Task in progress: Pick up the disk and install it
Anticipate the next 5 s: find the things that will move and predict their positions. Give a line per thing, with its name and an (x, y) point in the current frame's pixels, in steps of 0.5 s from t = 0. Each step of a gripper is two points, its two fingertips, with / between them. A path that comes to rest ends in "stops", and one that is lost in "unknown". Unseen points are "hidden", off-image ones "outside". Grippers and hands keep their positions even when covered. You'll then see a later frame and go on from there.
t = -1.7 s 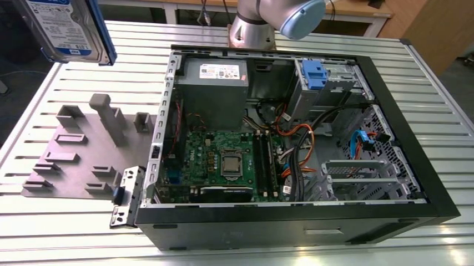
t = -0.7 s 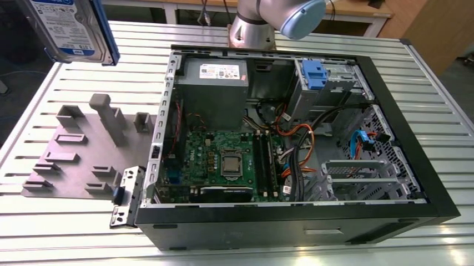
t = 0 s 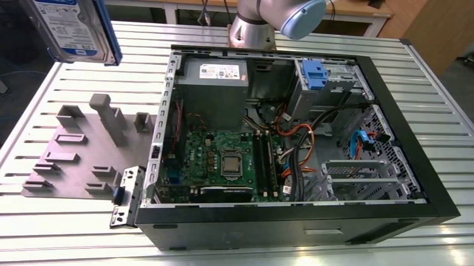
hard disk in blue caddy: (70, 18) (72, 18) (74, 18) (75, 18) (76, 18) (77, 18) (79, 18) (81, 18) (85, 18) (90, 19) (96, 19)

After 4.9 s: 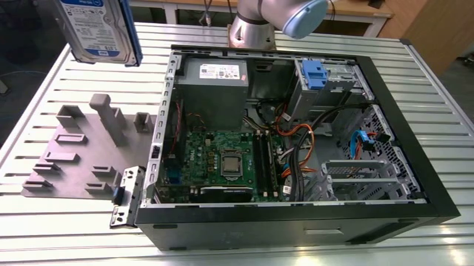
hard disk in blue caddy: (95, 19) (102, 19) (109, 20) (116, 20) (124, 20) (132, 21) (141, 21) (150, 21) (159, 21) (167, 22) (175, 22)
gripper: outside outside outside outside outside outside outside/(138, 1) outside/(148, 1) outside/(157, 2) outside/(166, 2) outside/(175, 3)

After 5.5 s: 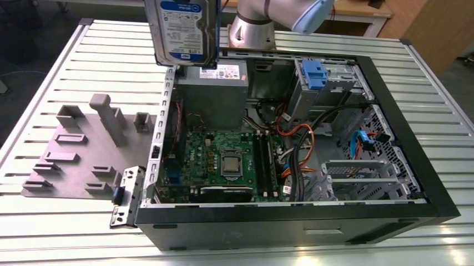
hard disk in blue caddy: (184, 23) (192, 23) (199, 24) (207, 24) (217, 25) (226, 25) (234, 26) (243, 26) (252, 27) (257, 27) (258, 27)
gripper: outside/(184, 3) outside/(193, 4) outside/(201, 4) outside/(209, 5) outside/(219, 5) outside/(229, 6) outside/(239, 6) outside/(248, 7) outside/(258, 8) outside/(262, 8) outside/(263, 8)

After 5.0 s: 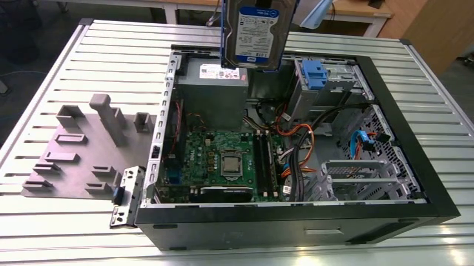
hard disk in blue caddy: (258, 27) (258, 28) (258, 29) (259, 32) (259, 35) (260, 39) (261, 43) (262, 48) (263, 53) (264, 58) (265, 62)
gripper: outside/(263, 8) outside/(263, 8) (262, 1)/(263, 9) (263, 3)/(264, 12) (264, 6)/(264, 15) (265, 10)/(265, 19) (266, 15)/(266, 24) (267, 20)/(268, 30) (268, 24)/(269, 35) (269, 29)/(270, 40) (270, 33)/(271, 45)

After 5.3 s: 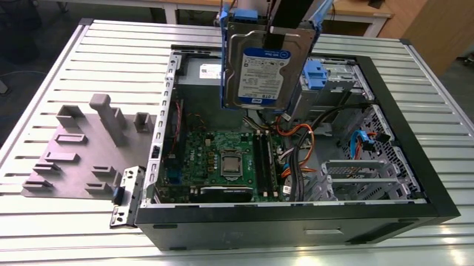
hard disk in blue caddy: (266, 65) (267, 69) (268, 74) (269, 78) (270, 82) (271, 84) (271, 85) (272, 86) (274, 86) (282, 87) (291, 87)
gripper: (271, 36)/(272, 48) (272, 41)/(273, 54) (273, 46)/(274, 59) (274, 49)/(275, 62) (275, 53)/(276, 67) (275, 56)/(277, 70) (276, 57)/(277, 71) (276, 57)/(277, 71) (278, 57)/(280, 71) (285, 58)/(287, 72) (296, 58)/(298, 72)

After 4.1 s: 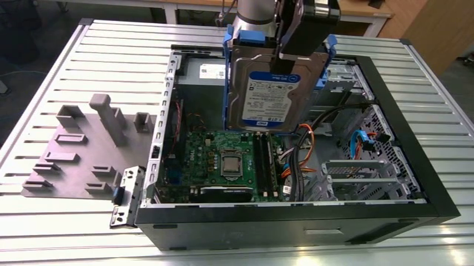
hard disk in blue caddy: (274, 86) (283, 87) (293, 88) (301, 88) (307, 89) (307, 89) (308, 90) (309, 93) (310, 95) (310, 97) (311, 99)
gripper: (279, 57)/(281, 71) (287, 58)/(289, 72) (298, 59)/(301, 73) (308, 59)/(311, 73) (313, 60)/(316, 74) (313, 60)/(316, 74) (313, 61)/(317, 75) (315, 64)/(318, 79) (316, 68)/(319, 83) stops

